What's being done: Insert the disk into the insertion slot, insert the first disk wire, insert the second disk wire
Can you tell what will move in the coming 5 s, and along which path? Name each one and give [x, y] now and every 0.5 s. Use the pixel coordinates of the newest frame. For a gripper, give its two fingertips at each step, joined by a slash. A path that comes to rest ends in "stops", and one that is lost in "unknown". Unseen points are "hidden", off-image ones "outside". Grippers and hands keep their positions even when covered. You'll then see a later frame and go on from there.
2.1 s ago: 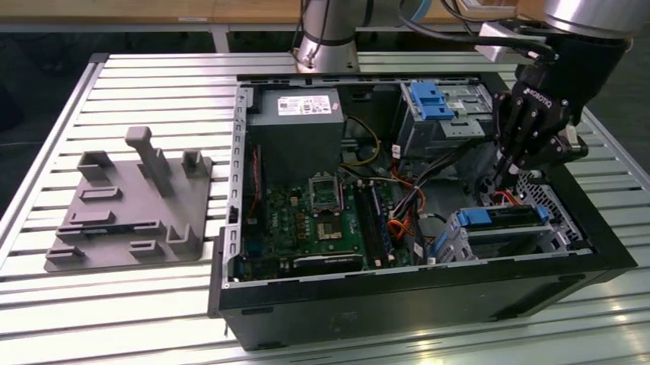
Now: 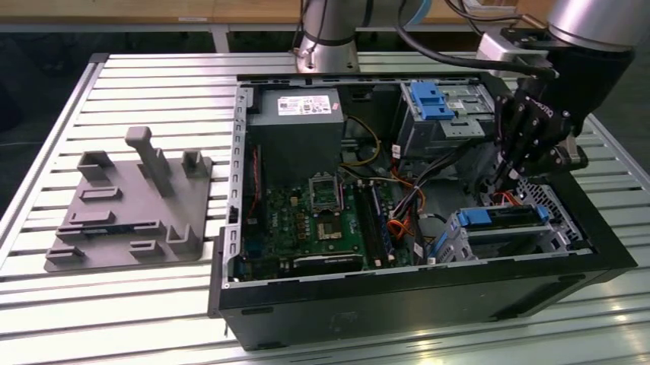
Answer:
gripper: [500, 186]/[502, 188] [501, 188]/[503, 191] [502, 192]/[504, 194] [504, 195]/[506, 198] [506, 197]/[508, 200] [506, 196]/[507, 200] [506, 197]/[508, 200] [506, 198]/[508, 201] stops

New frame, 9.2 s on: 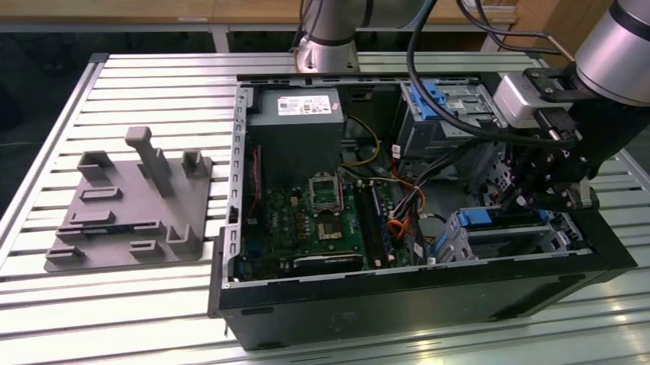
gripper: [507, 206]/[508, 209] [507, 206]/[509, 209] [507, 206]/[509, 209] [508, 207]/[509, 210] [508, 208]/[509, 211] [507, 209]/[509, 212] [506, 210]/[508, 213] [503, 204]/[511, 220] [507, 194]/[519, 215] [516, 183]/[528, 203] [529, 178]/[533, 185]

